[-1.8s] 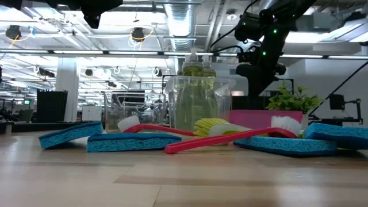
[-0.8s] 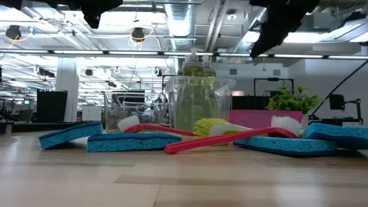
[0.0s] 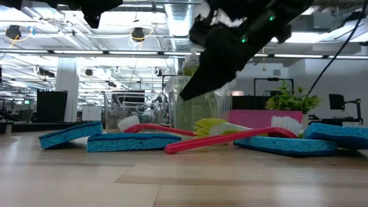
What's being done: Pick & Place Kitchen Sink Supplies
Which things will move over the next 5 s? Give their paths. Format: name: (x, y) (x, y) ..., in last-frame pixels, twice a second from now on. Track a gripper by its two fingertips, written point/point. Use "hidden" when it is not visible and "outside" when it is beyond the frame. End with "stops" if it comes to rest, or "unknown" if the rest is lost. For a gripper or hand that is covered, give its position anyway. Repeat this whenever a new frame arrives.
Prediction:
red dish brush with white bristles: (156, 127) (154, 128) (158, 130) (157, 124) (153, 94) (194, 34) (246, 30) (263, 59) hidden hidden hidden
right gripper: (184, 101)/(180, 95) (160, 128)/(156, 125) (165, 136)/(163, 133) (169, 132)/(167, 129) (161, 101)/(159, 97) (198, 42)/(196, 38) (247, 36)/(245, 33) (264, 62)/(262, 60) (262, 79)/(255, 76) (260, 81)/(252, 77) (251, 81)/(249, 78)

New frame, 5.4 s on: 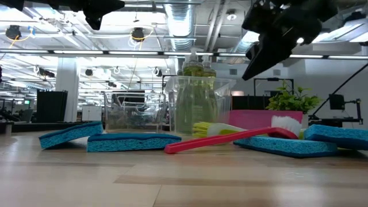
yellow-green dish brush: (247, 133) (247, 133) (245, 136) (246, 135) (239, 94) (249, 60) (257, 36) (258, 54) (255, 73) (256, 82) (256, 86)
blue sponge: (285, 146) (285, 146) (286, 135) (287, 145) stops
blue sponge: (339, 136) (339, 136) (342, 126) (340, 135) stops
right gripper: (245, 81)/(242, 78) (251, 108)/(246, 105) (262, 138)/(251, 136) (259, 139)/(252, 137) (239, 103)/(233, 101) (247, 65)/(238, 61) (251, 39)/(241, 34) (241, 59)/(237, 55) (240, 72)/(237, 70) (242, 79)/(239, 76) (242, 80)/(240, 77)

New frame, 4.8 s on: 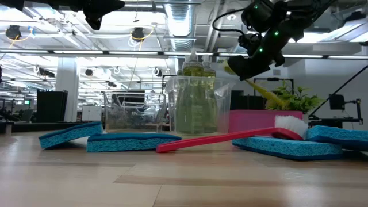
red dish brush with white bristles: (232, 135) (232, 135) (232, 135) (232, 135) (232, 135) (232, 135) (231, 135) (231, 135) (229, 133) (231, 124) (233, 99)
blue sponge: (287, 148) (287, 148) (287, 148) (287, 148) (287, 148) (286, 148) (284, 147) (281, 147) (276, 146) (271, 144) (271, 143)
blue sponge: (340, 137) (340, 137) (340, 137) (340, 137) (340, 137) (340, 137) (339, 137) (338, 137) (332, 137) (326, 137) (326, 137)
right gripper: (243, 81)/(240, 78) (242, 79)/(239, 76) (242, 77)/(238, 73) (238, 73)/(235, 69) (226, 71)/(223, 67) (216, 85)/(212, 81) (218, 110)/(211, 107) (221, 135)/(211, 132) (220, 138)/(214, 136) (226, 122)/(222, 120) (232, 86)/(227, 83)

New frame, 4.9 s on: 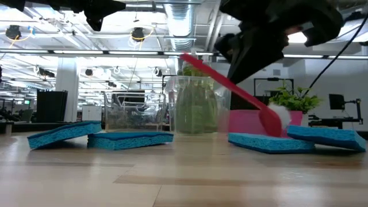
red dish brush with white bristles: (236, 94) (224, 119) (217, 135) (217, 134) (220, 127) (228, 90) (232, 54) (240, 55) (247, 56) hidden hidden
blue sponge: (271, 143) (269, 144) (267, 144) (267, 143) (268, 139) (268, 130) (260, 143) stops
left gripper: (126, 6)/(99, 31) (126, 6)/(99, 31) (126, 6)/(99, 31) (126, 6)/(99, 31) (126, 6)/(99, 31) (126, 6)/(99, 31) (126, 6)/(99, 31) (126, 6)/(99, 31) (126, 7)/(99, 32) (127, 11)/(99, 34) (127, 15)/(100, 37)
right gripper: (232, 86)/(228, 82) (229, 86)/(225, 84) (234, 106)/(227, 102) (245, 130)/(235, 126) (246, 132)/(239, 127) (251, 99)/(246, 95) (246, 64)/(243, 60) (249, 62)/(246, 59) (252, 61)/(249, 59) stops

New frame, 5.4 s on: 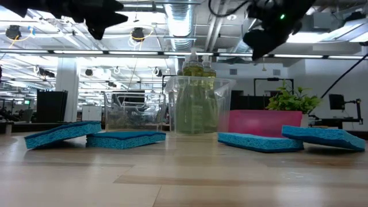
left gripper: (128, 18)/(100, 39) (132, 65)/(124, 68) (110, 88)/(113, 89) (81, 105)/(94, 108) (96, 103)/(101, 101) (100, 102)/(104, 99) (101, 101)/(105, 97) (93, 114)/(97, 111) (88, 121)/(93, 118) (82, 126)/(90, 124) (82, 132)/(91, 130)
right gripper: (255, 60)/(252, 58) (259, 51)/(255, 48) (261, 52)/(258, 49) (263, 55)/(260, 52) (252, 50)/(241, 47) (205, 61)/(197, 59) (181, 117)/(174, 113) (176, 129)/(169, 125) stops

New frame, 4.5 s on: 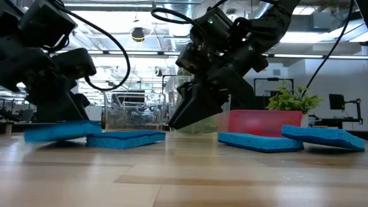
blue sponge: (62, 132) (60, 135) (58, 132) (94, 104) (117, 85) (123, 76) (129, 68) (138, 57) (140, 66) (131, 90) (145, 119)
blue sponge: (126, 139) (125, 137) (124, 137) (134, 140) (140, 141) stops
left gripper: (82, 126)/(90, 124) (82, 132)/(91, 130) (80, 130)/(87, 129) (101, 96)/(106, 94) (114, 73)/(117, 70) (115, 66)/(118, 63) (116, 59)/(118, 56) (123, 53)/(124, 50) (127, 60)/(127, 57) stops
right gripper: (176, 129)/(169, 125) (176, 129)/(169, 125) (176, 129)/(169, 125) (176, 129)/(169, 125) (173, 127)/(167, 122) (167, 120)/(162, 116) (161, 114)/(157, 110) (156, 105)/(153, 102) (152, 102)/(149, 99) (154, 105)/(151, 101) (154, 105)/(151, 101)

